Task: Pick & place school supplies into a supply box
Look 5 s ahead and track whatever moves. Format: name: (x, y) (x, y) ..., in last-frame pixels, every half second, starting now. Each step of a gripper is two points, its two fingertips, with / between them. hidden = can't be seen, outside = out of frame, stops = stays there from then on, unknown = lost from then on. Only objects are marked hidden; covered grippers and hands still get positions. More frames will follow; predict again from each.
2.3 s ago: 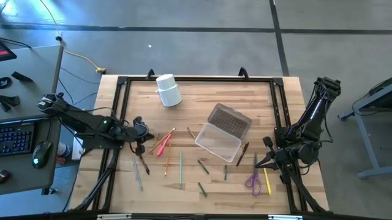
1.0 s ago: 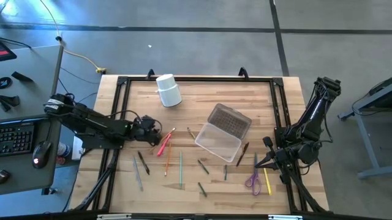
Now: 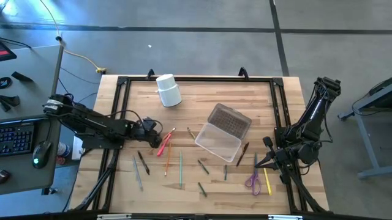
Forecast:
robot's left gripper: (154, 133)/(158, 136) (156, 132)/(157, 132) (170, 130)/(170, 131) (201, 130)/(201, 131) (217, 131)/(217, 133) (216, 130)/(217, 134) (212, 126)/(212, 133) (168, 112)/(169, 118) (147, 116)/(150, 120) stops
robot's right gripper: (256, 168)/(256, 168) (256, 168)/(256, 168) (255, 168)/(255, 168) (256, 168)/(256, 168) (256, 168)/(256, 168) (256, 168)/(256, 168) (257, 168)/(257, 168) (267, 183)/(267, 183) (246, 137)/(246, 137) (228, 147)/(228, 147) (233, 160)/(233, 160)

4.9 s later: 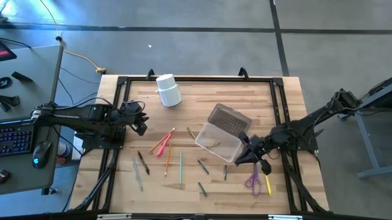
robot's right gripper: (234, 162)/(234, 162) (231, 155)/(231, 155) (243, 160)/(243, 159) (243, 153)/(243, 153) (240, 152)/(240, 152) (245, 150)/(245, 150) (244, 152)/(244, 150) (244, 153)/(243, 148) (242, 158)/(241, 154) (240, 158)/(240, 157) (224, 158)/(224, 158)

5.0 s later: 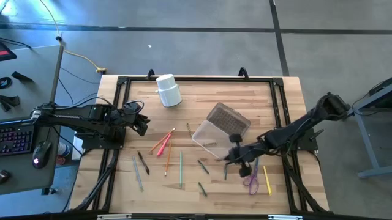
yellow-green crayon: (209, 144) (209, 144) (213, 141) (217, 137) hidden hidden (218, 136) (218, 136) (218, 136) hidden hidden
clear plastic box with hinged lid: (221, 131) (221, 131) (224, 128) (227, 122) stops
robot's left gripper: (147, 117)/(150, 121) (147, 117)/(150, 121) (148, 117)/(151, 120) (147, 116)/(151, 120) (143, 111)/(147, 115) stops
robot's right gripper: (224, 158)/(224, 158) (209, 131)/(209, 131) (213, 133)/(214, 131) (216, 127)/(218, 123) (204, 139)/(205, 135) (217, 157)/(220, 153) (224, 172)/(228, 170) (224, 170)/(228, 167) (225, 170)/(229, 168) (224, 166)/(225, 165) (221, 130)/(221, 130)

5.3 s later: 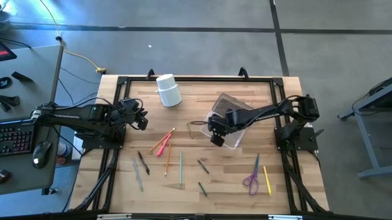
yellow marker: (267, 180) (267, 180) (267, 180) (267, 180) (267, 180) (267, 180) hidden hidden (223, 131) stops
robot's left gripper: (144, 109)/(148, 112) (144, 111)/(148, 114) (147, 118)/(151, 122) (150, 120)/(153, 123) (153, 118)/(156, 122) (153, 118)/(156, 122) (154, 117)/(158, 120) (154, 116)/(158, 119) (155, 121)/(158, 124) (156, 123)/(159, 127) (169, 128)/(171, 132)
robot's right gripper: (218, 129)/(219, 129) (219, 134)/(221, 130) (234, 158)/(237, 155) (249, 180)/(253, 178) (265, 180)/(268, 178) (266, 180)/(270, 178) (262, 172)/(263, 172) (233, 137)/(233, 136) (225, 127)/(225, 126) (224, 126)/(226, 123) (216, 120)/(218, 117)

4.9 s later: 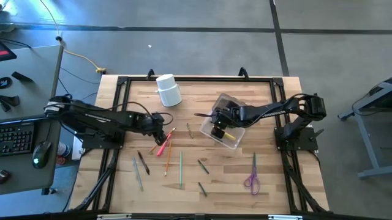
olive crayon: (190, 131) (190, 131) (190, 130) (190, 130) (190, 130) hidden hidden hidden (208, 132) stops
robot's left gripper: (162, 129)/(165, 132) (183, 132)/(183, 137) (192, 129)/(190, 135) (194, 131)/(193, 136) (192, 131)/(190, 136) (191, 134)/(191, 135) (188, 133)/(188, 134) (209, 124)/(209, 125) (219, 128)/(219, 132) (186, 101)/(186, 103) (157, 88)/(158, 89)
robot's right gripper: (216, 120)/(218, 117) (216, 121)/(218, 118) (215, 123)/(217, 120) (215, 123)/(217, 120) (215, 123)/(217, 120) (215, 123)/(217, 120) (219, 125)/(221, 122) (224, 128)/(225, 125) (229, 131)/(231, 128) (222, 138)/(224, 135) (205, 155)/(206, 152)

